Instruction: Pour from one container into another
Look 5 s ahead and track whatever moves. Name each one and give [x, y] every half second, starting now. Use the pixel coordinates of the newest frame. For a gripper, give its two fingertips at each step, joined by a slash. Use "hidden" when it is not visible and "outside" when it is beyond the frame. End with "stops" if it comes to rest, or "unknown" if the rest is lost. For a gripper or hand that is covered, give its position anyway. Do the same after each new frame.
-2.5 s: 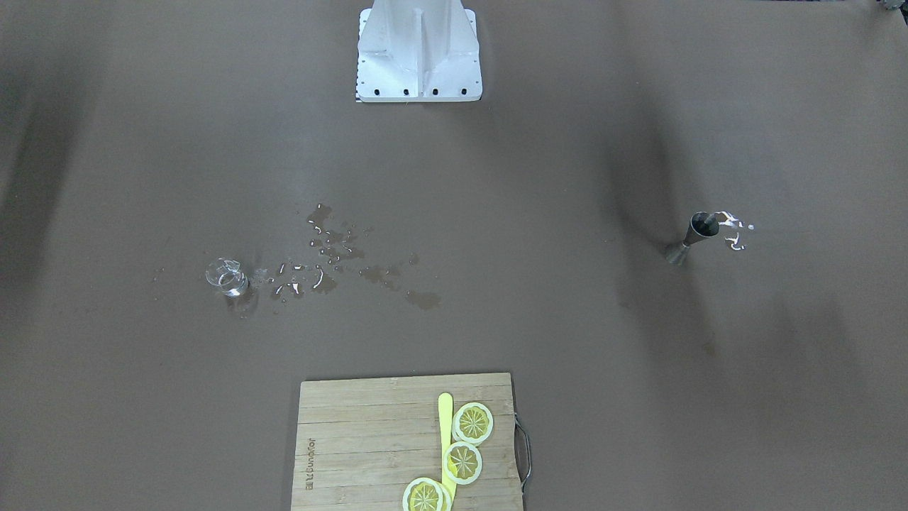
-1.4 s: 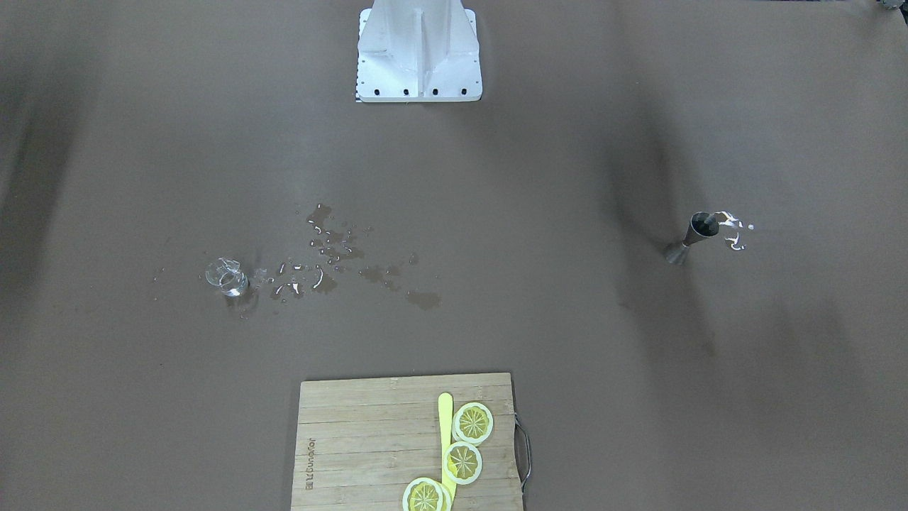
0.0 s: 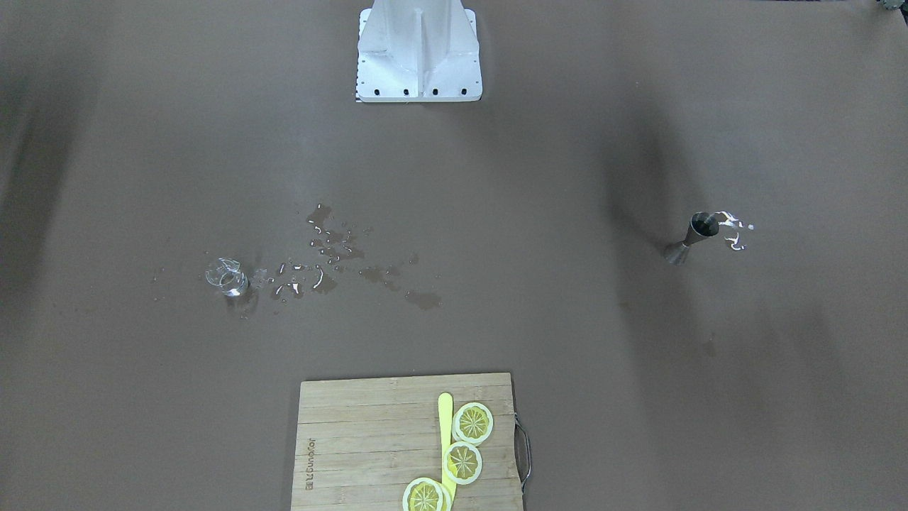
robot's left gripper: outside outside outside outside outside outside outside outside [879, 143]/[832, 152] [806, 125]/[760, 130] [732, 119]/[688, 124]
robot's right gripper: outside outside outside outside outside outside outside outside [49, 182]/[7, 232] [87, 187]/[56, 236] [99, 210]/[69, 262]

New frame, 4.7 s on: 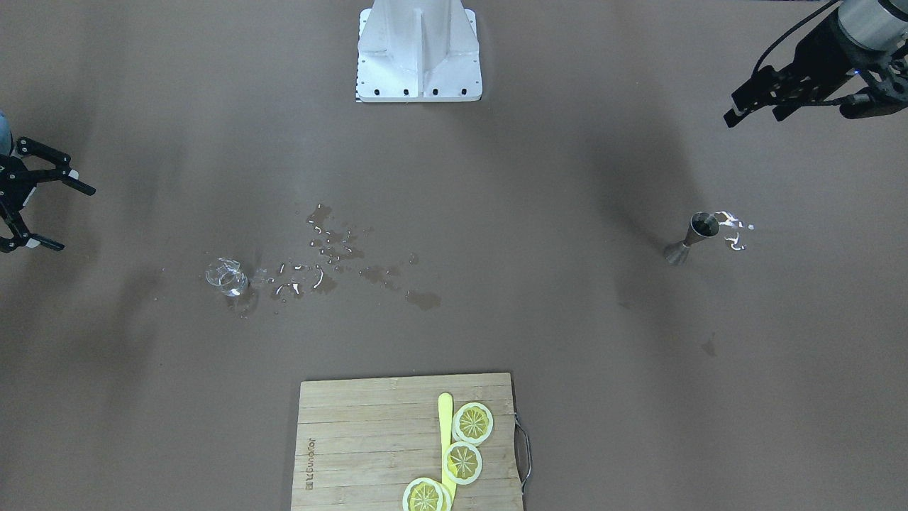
robot's left gripper: [772, 118]/[727, 123] [706, 124]/[661, 128] [689, 128]/[645, 133] [703, 140]/[657, 142] [709, 170]/[664, 169] [724, 188]/[678, 188] [720, 209]/[676, 207] [719, 212]/[675, 212] [710, 228]/[666, 229] [713, 236]/[669, 239] [710, 239]/[669, 242]
robot's right gripper: [94, 196]/[64, 247] [102, 218]/[72, 270] [114, 223]/[86, 277] [120, 217]/[94, 271] [123, 215]/[100, 268] [133, 218]/[116, 268] [146, 218]/[134, 266] [162, 227]/[154, 274] [171, 241]/[167, 289] [177, 249]/[176, 297] [182, 255]/[182, 302]

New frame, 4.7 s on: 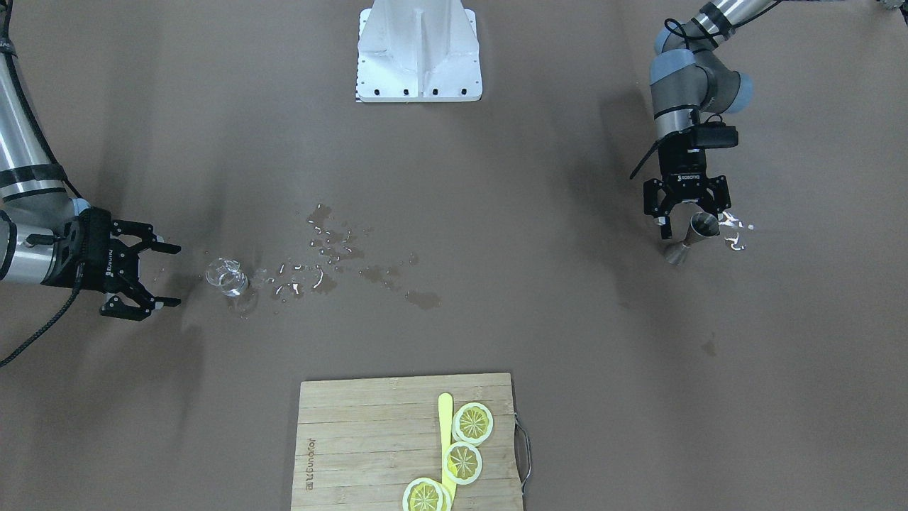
steel jigger: [692, 237] [692, 237] [692, 237] [686, 231] [673, 219] [614, 210] [520, 202] [465, 198] [450, 195] [442, 189] [433, 184]
robot's left gripper: [713, 237]/[669, 240] [708, 241]/[668, 244] [702, 247]/[677, 248] [695, 248]/[685, 248] [680, 232]/[669, 231] [625, 231]/[613, 230] [515, 221]/[503, 217] [469, 215]/[459, 210] [454, 214]/[444, 209] [449, 210]/[439, 204] [429, 198]/[421, 191]
robot's right gripper: [179, 253]/[179, 300] [185, 255]/[186, 302] [191, 255]/[194, 299] [194, 256]/[197, 301] [195, 258]/[198, 303] [193, 251]/[196, 296] [191, 252]/[193, 297] [197, 255]/[199, 300] [204, 257]/[207, 301] [215, 259]/[217, 303] [225, 261]/[228, 305]

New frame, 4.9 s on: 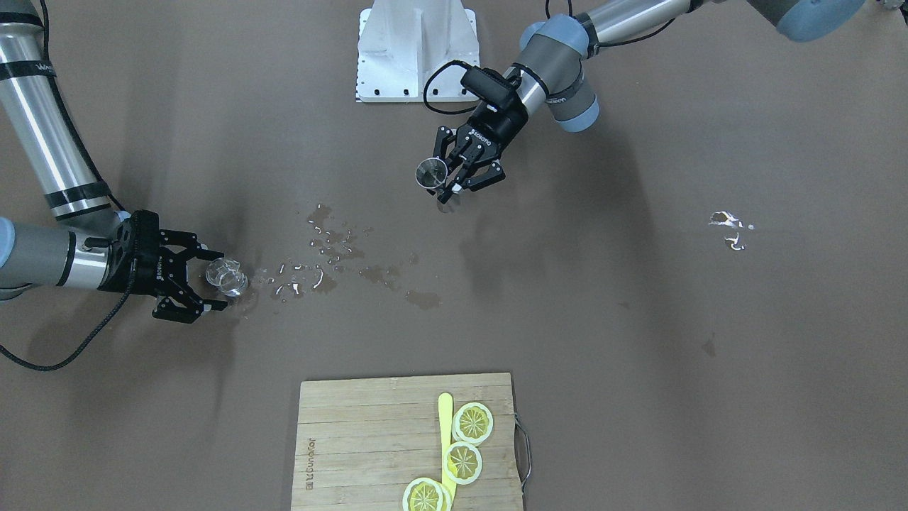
steel jigger: [436, 185] [427, 183] [417, 183] [390, 197] [389, 197] [391, 196] [397, 189] [404, 183] stops
small glass measuring cup: [227, 277] [227, 277] [227, 277] [227, 277] [227, 277] [227, 276] [228, 275] [228, 274] [224, 275] [216, 276] [197, 266]
robot's left gripper: [439, 203]/[430, 196] [416, 189]/[408, 182] [418, 202]/[410, 195] [391, 216]/[383, 209] [390, 217]/[382, 210] [390, 216]/[382, 209] [396, 213]/[388, 205] [406, 203]/[398, 195] stops
robot's right gripper: [222, 260]/[225, 304] [230, 261]/[232, 305] [233, 263]/[236, 302] [233, 263]/[234, 300] [234, 264]/[234, 300] [234, 264]/[234, 300] [235, 264]/[236, 297] [237, 268]/[237, 293] [238, 268]/[238, 292] [229, 272]/[227, 298] [210, 272]/[204, 301]

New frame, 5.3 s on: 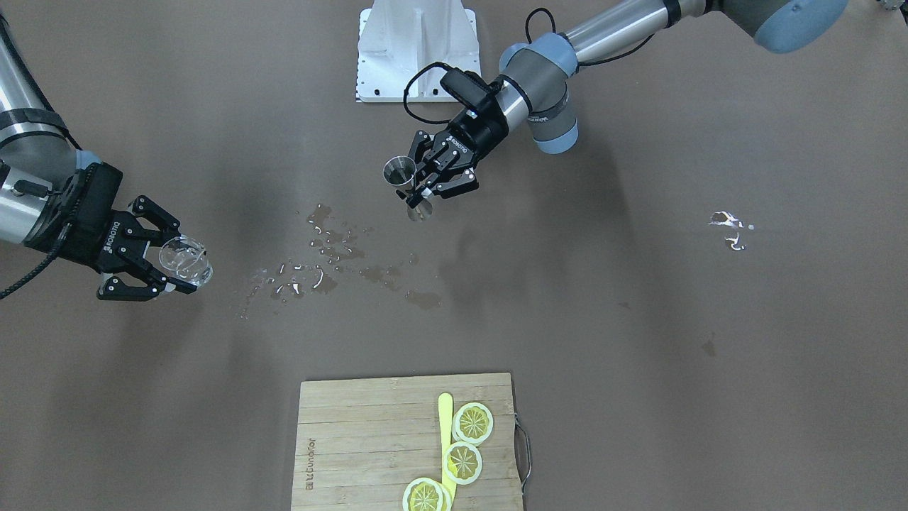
steel jigger: [409, 187] [411, 191] [413, 194] [416, 197] [416, 198] [416, 199] stops
small glass measuring cup: [186, 261] [217, 241] [248, 221] [279, 201] [291, 198] [302, 194] [317, 185] [331, 177] [339, 170] [346, 169] [353, 175]
robot's left gripper: [408, 207]/[400, 199] [409, 208]/[401, 200] [410, 210]/[402, 202] [415, 217]/[407, 210] [416, 219]/[407, 212] [415, 219]/[407, 212] [415, 219]/[407, 212] [419, 225]/[411, 218] stops
robot's right gripper: [203, 259]/[195, 288] [235, 240]/[224, 268] [269, 217]/[260, 243] [287, 204]/[278, 230] [293, 202]/[285, 228] [303, 197]/[295, 224] [314, 190]/[306, 218] [330, 179]/[322, 207] [340, 166]/[333, 195] [338, 164]/[330, 193] [340, 171]/[335, 200]

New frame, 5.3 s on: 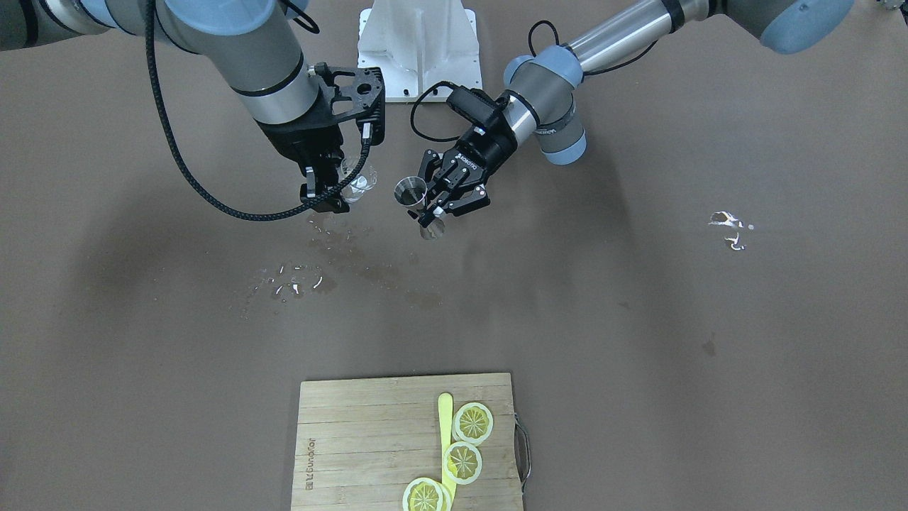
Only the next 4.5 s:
small glass measuring cup: [356, 179] [359, 183] [362, 187] [365, 189] [368, 185] [371, 181] stops
robot's right gripper: [344, 182]/[342, 210] [352, 196]/[351, 225] [352, 199]/[351, 227] [352, 192]/[352, 220] [355, 187]/[354, 215] [353, 182]/[353, 210] [357, 177]/[357, 206] stops

